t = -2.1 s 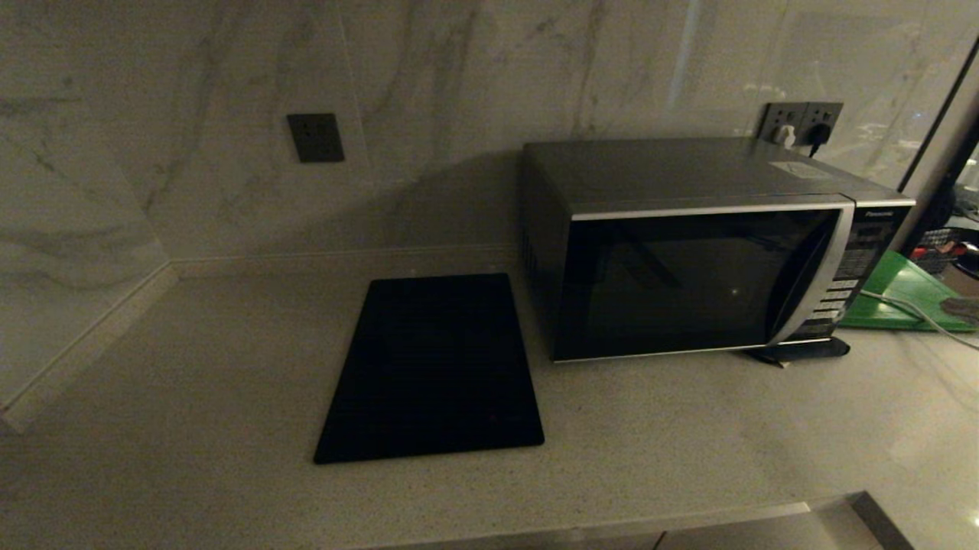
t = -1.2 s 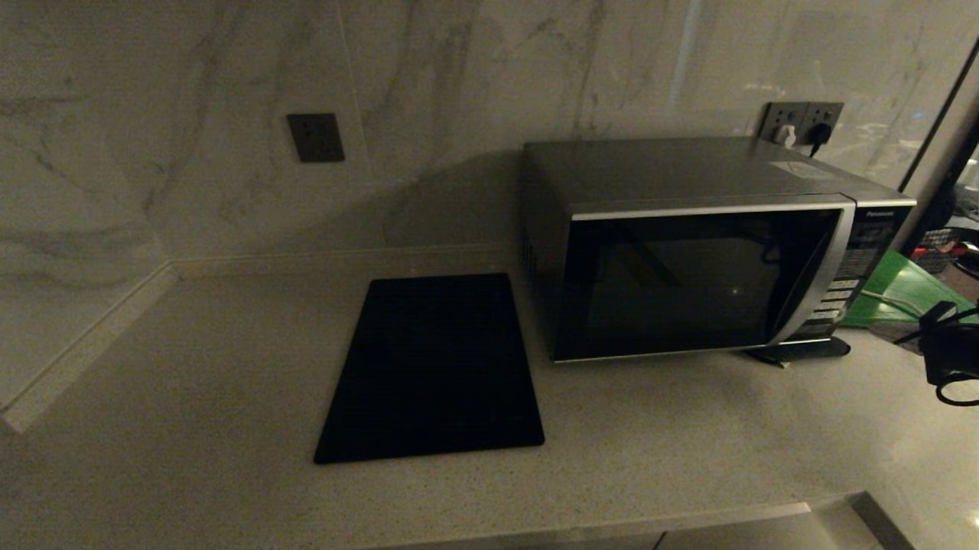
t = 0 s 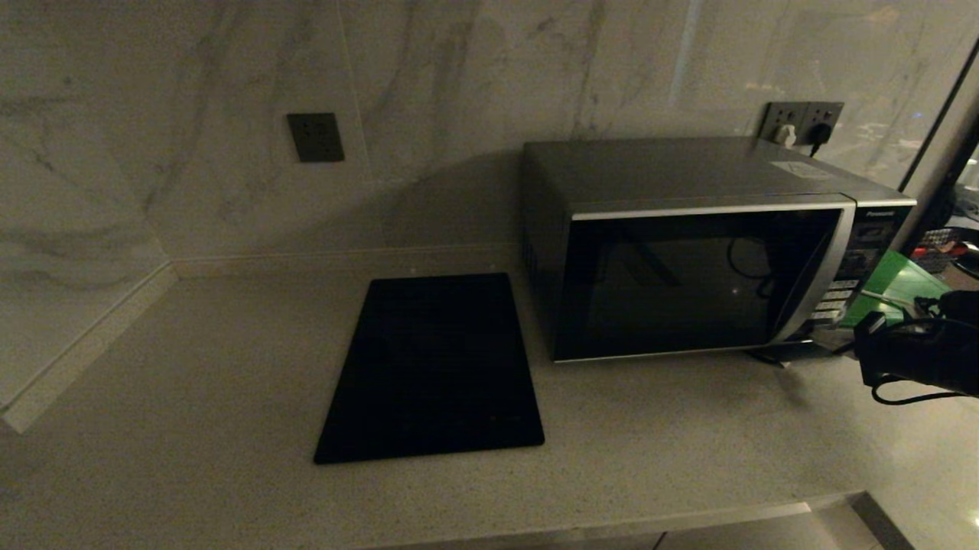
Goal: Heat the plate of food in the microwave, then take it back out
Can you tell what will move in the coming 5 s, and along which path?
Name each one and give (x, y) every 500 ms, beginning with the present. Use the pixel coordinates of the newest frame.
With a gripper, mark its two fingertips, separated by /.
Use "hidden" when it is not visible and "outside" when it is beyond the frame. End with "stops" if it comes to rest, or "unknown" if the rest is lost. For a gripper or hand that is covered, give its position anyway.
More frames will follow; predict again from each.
robot's right gripper: (811, 338)/(811, 339) (809, 330)/(809, 331) (807, 329)/(807, 330) (810, 339)/(811, 340) (907, 331)/(907, 333) outside outside outside outside outside outside

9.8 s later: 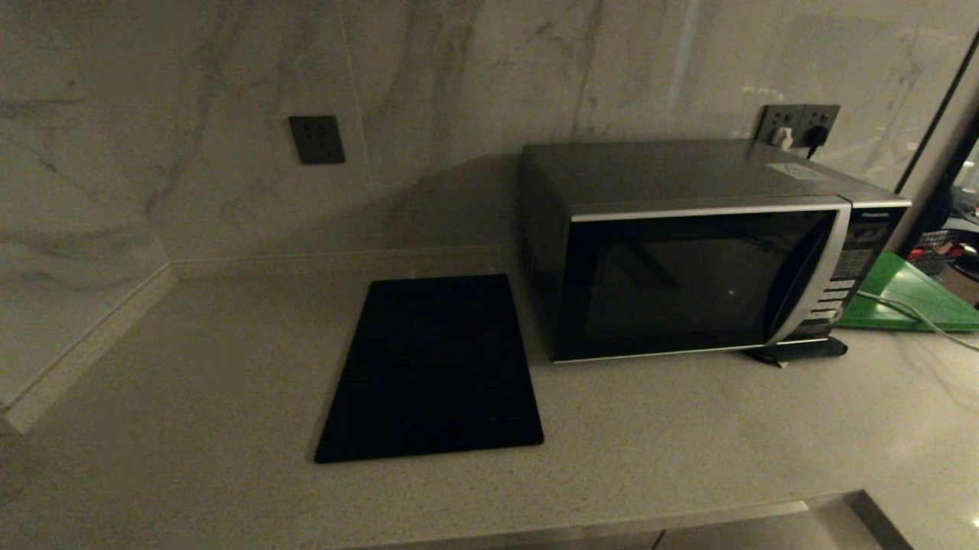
robot's right gripper: outside outside outside outside outside outside outside outside outside outside (945, 275)/outside

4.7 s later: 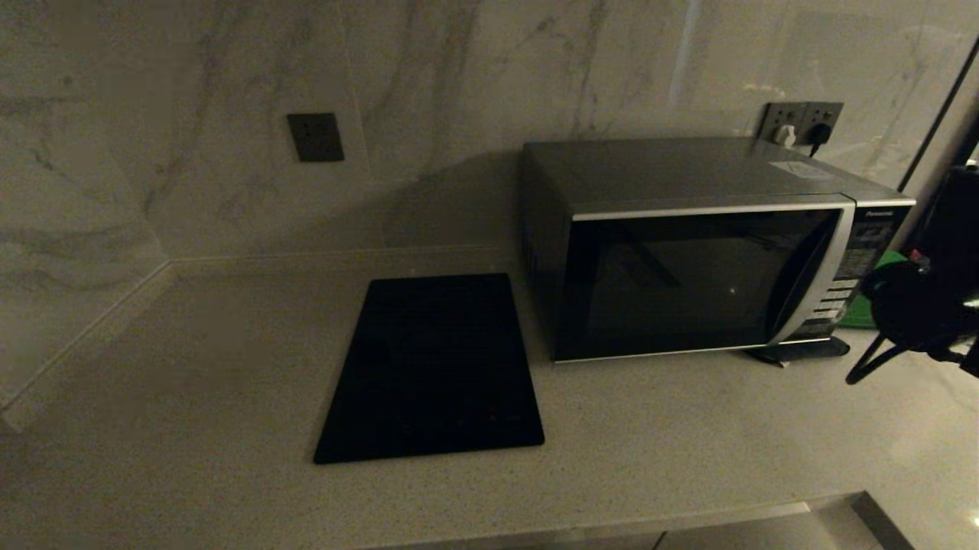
robot's right gripper: outside (918, 273)/outside (879, 278)/(976, 308) (853, 277)/(942, 309) (827, 277)/(911, 306) (812, 274)/(892, 303) (795, 276)/(867, 304) (802, 279)/(871, 306) (814, 282)/(881, 310) (814, 283)/(881, 310) (819, 286)/(868, 305)

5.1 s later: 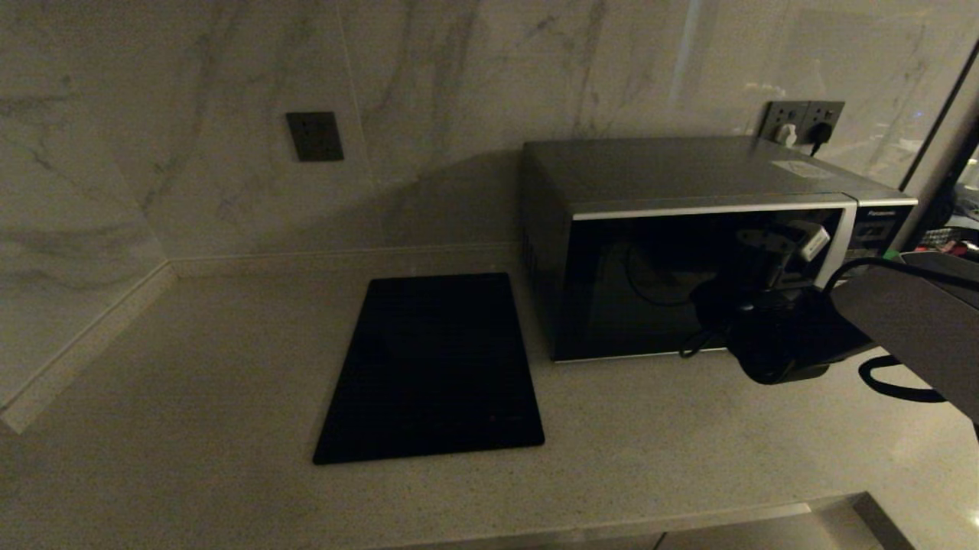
robot's right gripper: (821, 287)/(861, 303) (817, 289)/(853, 302) (805, 288)/(838, 302) (813, 293)/(815, 293) (811, 294)/(813, 295) (812, 293)/(814, 294) (816, 293)/(818, 294) (798, 286)/(840, 302) (787, 276)/(843, 297) (785, 276)/(840, 296) (790, 284)/(852, 307)

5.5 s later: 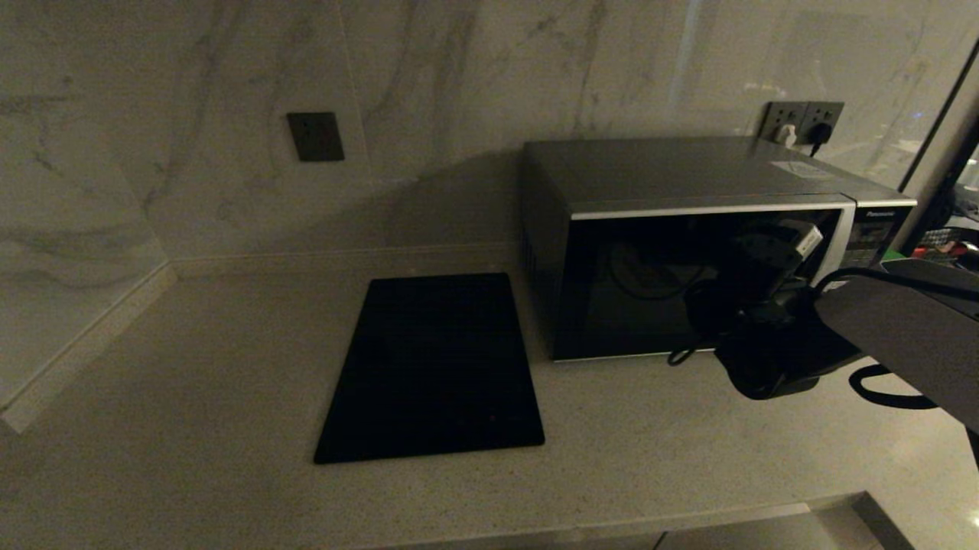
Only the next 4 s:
robot's right gripper: (800, 283)/(867, 307) (810, 283)/(877, 307) (824, 287)/(860, 300) (827, 286)/(863, 299) (833, 285)/(870, 299) (837, 283)/(872, 296) (827, 279)/(844, 286) (825, 263)/(826, 264) (975, 172)/(977, 173)

